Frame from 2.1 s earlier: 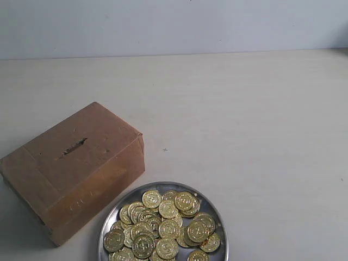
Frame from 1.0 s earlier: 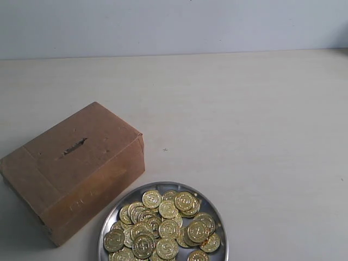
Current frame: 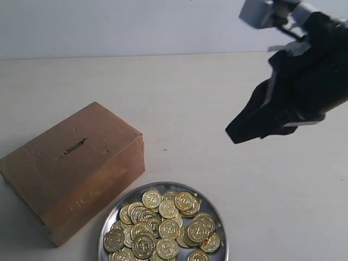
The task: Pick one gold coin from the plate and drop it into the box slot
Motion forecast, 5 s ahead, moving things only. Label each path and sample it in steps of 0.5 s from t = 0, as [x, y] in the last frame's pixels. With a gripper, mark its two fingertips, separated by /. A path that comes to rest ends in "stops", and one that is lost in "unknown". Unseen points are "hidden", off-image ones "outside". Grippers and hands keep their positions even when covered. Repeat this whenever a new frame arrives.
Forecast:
robot's right gripper: [231, 135]/[231, 135] [191, 206]/[191, 206] [178, 228]/[178, 225] [195, 239]/[193, 208] [196, 248]/[194, 217] [197, 249]/[193, 218] [197, 250]/[194, 219] [197, 250]/[194, 219] [197, 252]/[194, 222] [192, 251]/[190, 220] [186, 244]/[185, 218]

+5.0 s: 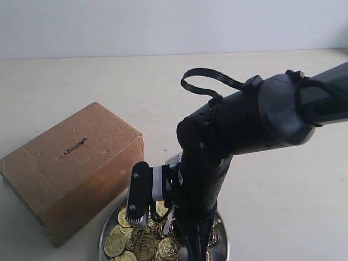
robot's right gripper: [186, 244]/[185, 218] [181, 234]/[181, 220] [181, 231]/[181, 222] [179, 223]/[179, 216] [180, 220]/[180, 219] [180, 222]/[180, 217] [181, 223]/[181, 214] [186, 221]/[186, 212] [186, 217]/[186, 216] [149, 138]/[149, 137] [102, 114]/[102, 114]

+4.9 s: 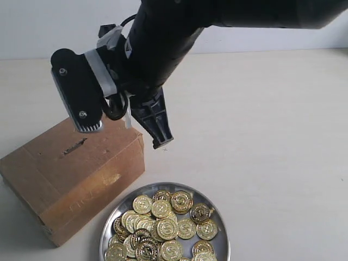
robot's right gripper: [117, 113]/[117, 112] [68, 114]/[67, 113] [65, 125]/[65, 124] [72, 139]/[71, 138] [73, 144]/[72, 143] [73, 142]/[73, 141] [77, 145]/[71, 137] [75, 141]/[69, 132] [16, 87]/[16, 86] outside outside

